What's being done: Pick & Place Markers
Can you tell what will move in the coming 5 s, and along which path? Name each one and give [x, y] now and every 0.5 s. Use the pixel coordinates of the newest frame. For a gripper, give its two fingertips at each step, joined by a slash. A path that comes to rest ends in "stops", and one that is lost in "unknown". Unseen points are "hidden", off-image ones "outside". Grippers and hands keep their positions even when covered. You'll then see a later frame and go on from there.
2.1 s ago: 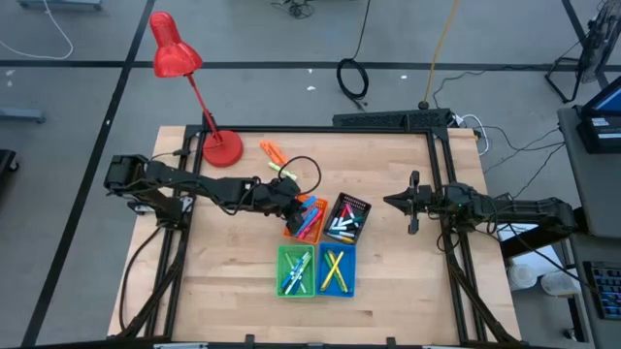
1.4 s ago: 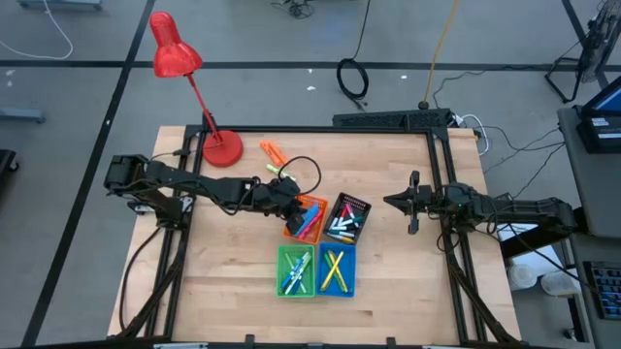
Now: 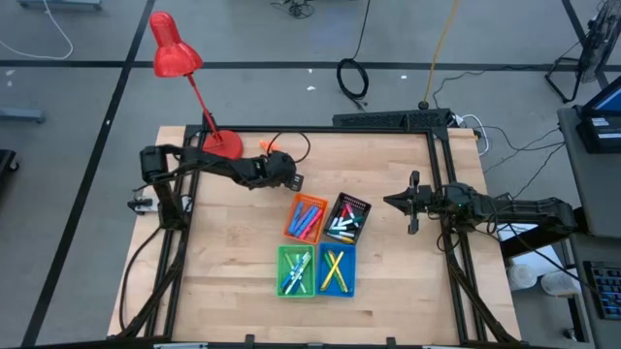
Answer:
robot's left gripper: [284, 171]/[294, 175] [280, 169]/[290, 175] [278, 187]/[285, 196] [270, 196]/[277, 206] [273, 204]/[278, 214] [277, 209]/[280, 216] [279, 208]/[281, 212] [274, 203]/[276, 207] [271, 189]/[273, 193] [301, 198]/[304, 203] [306, 198]/[310, 202]

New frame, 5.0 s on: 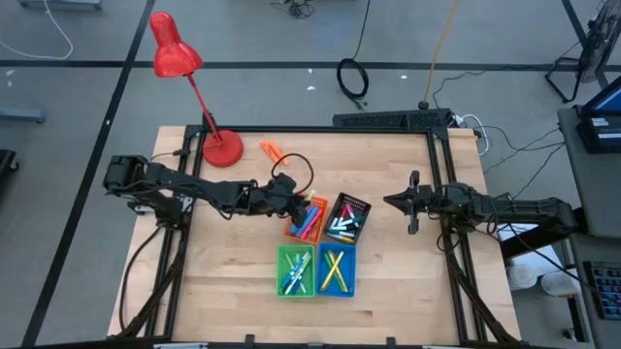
yellow-green marker: [303, 203] [317, 223] stops
robot's left gripper: [306, 198]/[310, 202] [310, 198]/[313, 203] [287, 165]/[293, 169] [262, 145]/[274, 145] [267, 153]/[278, 153] [262, 158]/[274, 158] [254, 153]/[266, 154] [252, 150]/[264, 151] [252, 147]/[265, 149] [252, 148]/[265, 149] [258, 149]/[262, 149]

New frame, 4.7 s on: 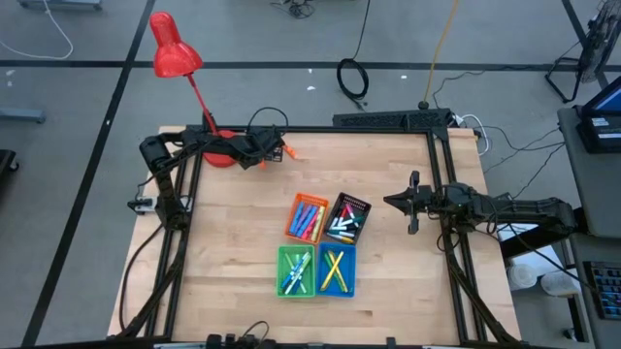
orange marker: [263, 154] [268, 154] [283, 170] [302, 201] [306, 212] [306, 217] stops
robot's left gripper: [254, 147]/[264, 149] [262, 152]/[266, 153] [283, 166]/[287, 168] [309, 196]/[312, 199] [309, 210]/[312, 214] [308, 205]/[312, 209] [311, 194]/[315, 199] [286, 149]/[295, 152] [285, 143]/[296, 146] [284, 150]/[295, 153] [279, 146]/[290, 150]

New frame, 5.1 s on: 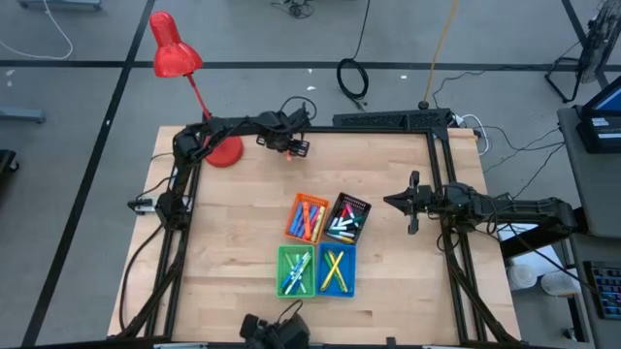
orange marker: [286, 147] [286, 147] [297, 166] [312, 197] [310, 213] hidden hidden [311, 221] stops
robot's left gripper: [279, 145]/[290, 149] [283, 146]/[289, 148] [285, 144]/[287, 145] [303, 179]/[306, 182] [301, 211]/[304, 214] [306, 211]/[312, 218] [304, 223]/[309, 238] [302, 218]/[306, 235] [302, 220]/[302, 240] [299, 217]/[296, 238] [262, 200]/[259, 220]

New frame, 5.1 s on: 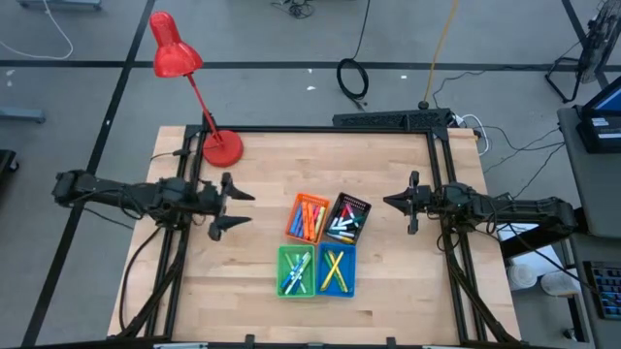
robot's left gripper: [256, 198]/[252, 218] [241, 188]/[240, 206] stops

